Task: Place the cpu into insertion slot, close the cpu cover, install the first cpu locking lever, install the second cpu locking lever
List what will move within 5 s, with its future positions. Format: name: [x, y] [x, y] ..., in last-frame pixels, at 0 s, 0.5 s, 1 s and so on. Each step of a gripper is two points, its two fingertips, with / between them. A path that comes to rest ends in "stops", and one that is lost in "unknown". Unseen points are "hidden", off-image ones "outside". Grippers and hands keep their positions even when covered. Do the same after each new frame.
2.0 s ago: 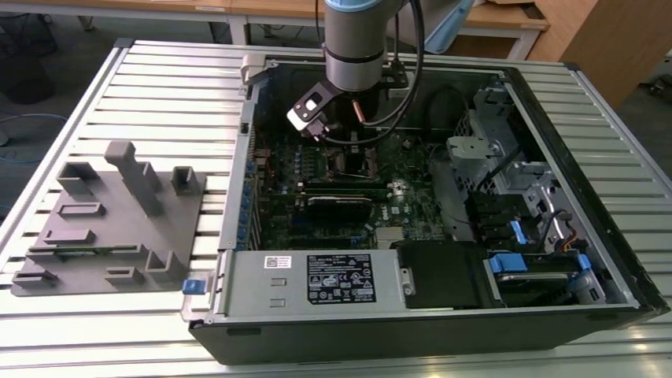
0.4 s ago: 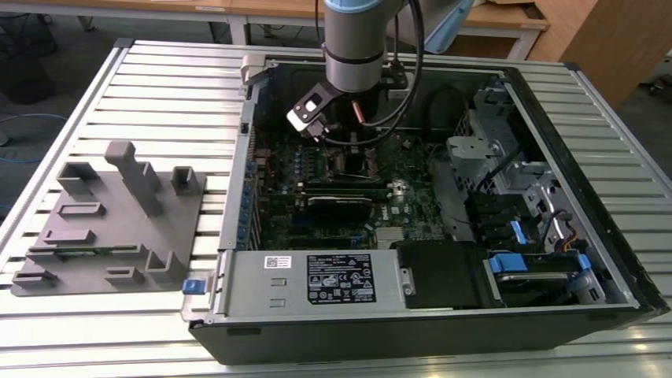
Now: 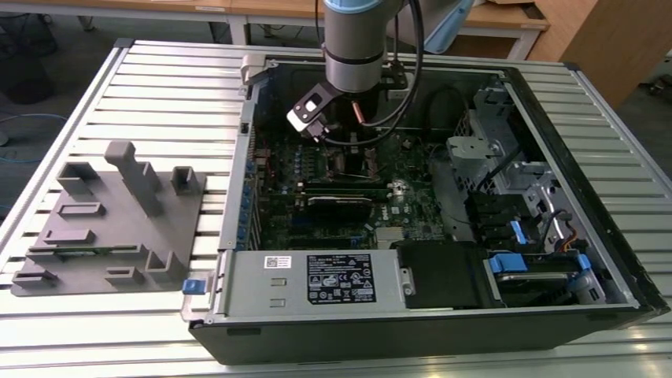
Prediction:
gripper: [350, 185]/[348, 164] [350, 184]/[348, 164] [351, 182]/[349, 162] [351, 180]/[349, 159] [352, 177]/[350, 156] [352, 177]/[350, 156] [351, 175]/[350, 160] stops

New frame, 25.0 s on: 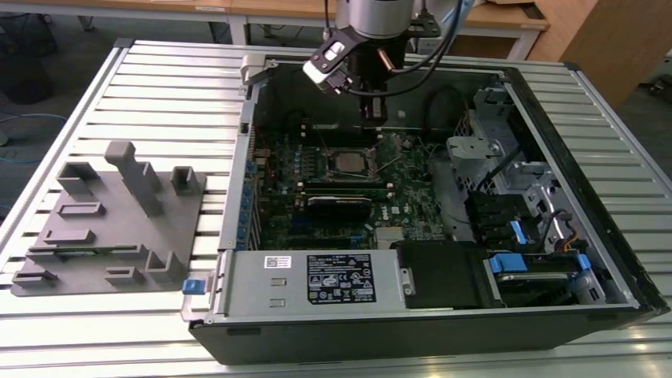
gripper: [367, 146]/[367, 146] [370, 146]/[370, 146] [375, 146]/[375, 146] [380, 146]/[380, 146] [384, 146]/[384, 146] [387, 146]/[387, 146] [391, 146]/[391, 146] [396, 146]/[396, 146] [401, 146]/[401, 146] [405, 147]/[405, 147] [410, 147]/[410, 147]

